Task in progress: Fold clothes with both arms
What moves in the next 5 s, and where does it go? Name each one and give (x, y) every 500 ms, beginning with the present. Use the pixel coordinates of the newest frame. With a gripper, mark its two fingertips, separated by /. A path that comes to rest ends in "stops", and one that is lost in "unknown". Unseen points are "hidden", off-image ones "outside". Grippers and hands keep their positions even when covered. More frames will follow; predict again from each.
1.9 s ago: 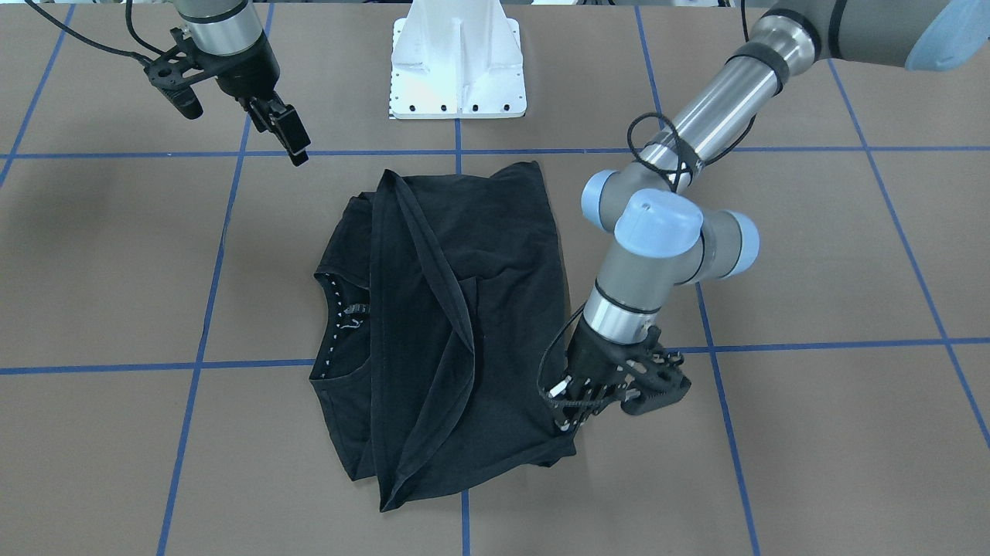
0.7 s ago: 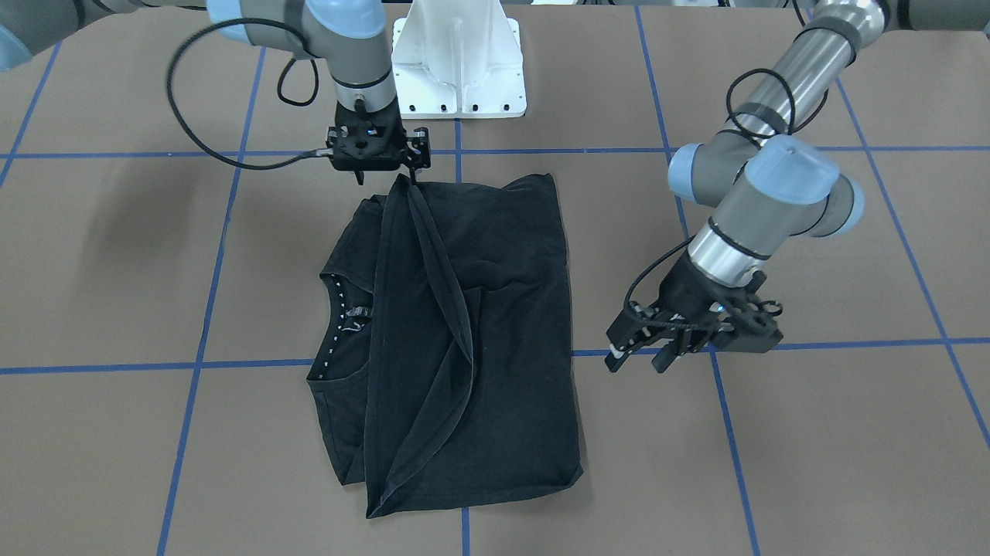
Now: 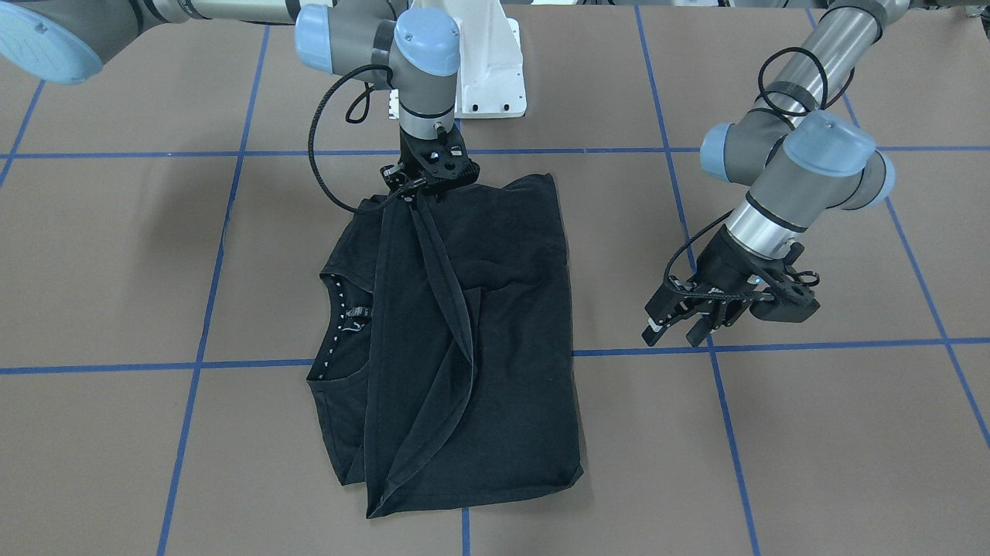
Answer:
robot's right gripper: (435, 200)/(413, 207) (431, 201)/(414, 206) (420, 202)/(420, 202) (376, 171)/(375, 171) (363, 168)/(361, 168) (378, 167)/(345, 168) (392, 189)/(352, 171) (376, 206)/(349, 182) stops

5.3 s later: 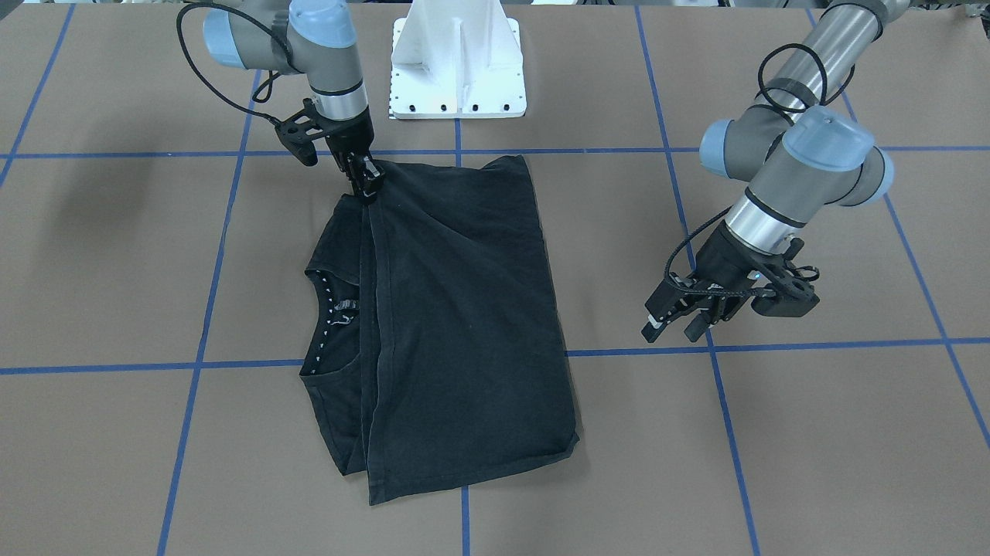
black T-shirt: (442, 327) (441, 326) (440, 324) (439, 323) (439, 323) (439, 323) (439, 322) (439, 322) (439, 321) (438, 314) (431, 287)
robot's left gripper: (687, 340)/(647, 339) (686, 340)/(647, 339) (672, 315)/(638, 318) (586, 234)/(564, 237) (551, 191)/(530, 197) (533, 168)/(513, 174) (530, 166)/(512, 173) (526, 165)/(510, 170) (519, 165)/(509, 168) (505, 144)/(504, 144) (492, 96)/(492, 96)
robot's right gripper: (369, 204)/(361, 197) (367, 199)/(366, 198) (363, 186)/(362, 186) (362, 182)/(362, 182) (365, 181)/(364, 180) (365, 180)/(365, 179) (366, 180)/(365, 179) (366, 179)/(365, 179) (367, 178)/(366, 178) (364, 173)/(363, 172) (343, 134)/(342, 133)

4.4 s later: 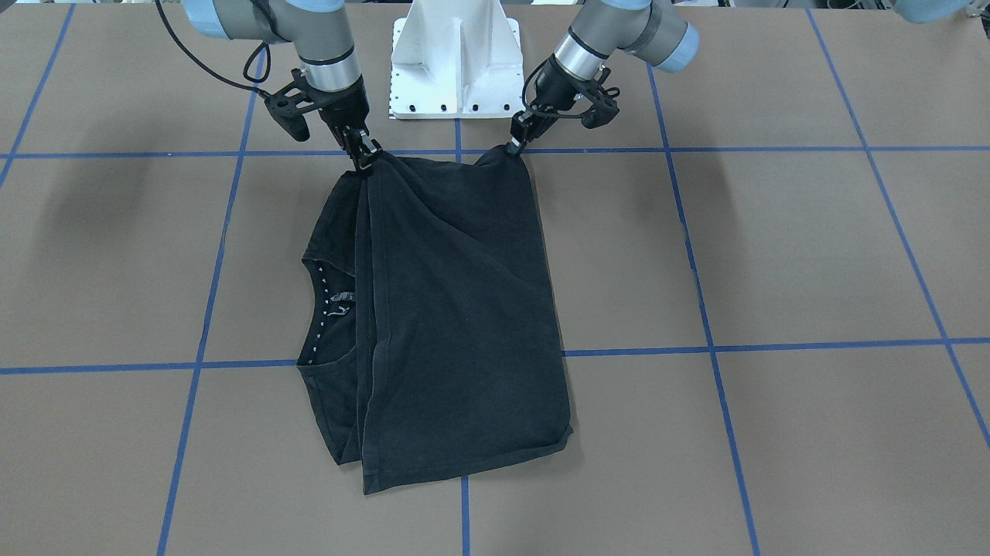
black T-shirt: (439, 320) (433, 293) (427, 271) (426, 294) (426, 318) (425, 340) stops
robot's left gripper: (508, 154)/(508, 154) (494, 105)/(493, 105) (502, 120)/(501, 120) (538, 237)/(537, 238) (567, 361)/(557, 367) (608, 394)/(573, 416) (615, 370)/(575, 385) (713, 300)/(658, 291) (903, 269)/(835, 247) outside outside
robot's right gripper: (365, 176)/(365, 175) (346, 140)/(346, 139) (344, 164)/(343, 164) (345, 254)/(344, 253) (354, 375)/(353, 372) (366, 432)/(333, 398) (336, 446)/(292, 400) (198, 381)/(144, 351) outside outside outside

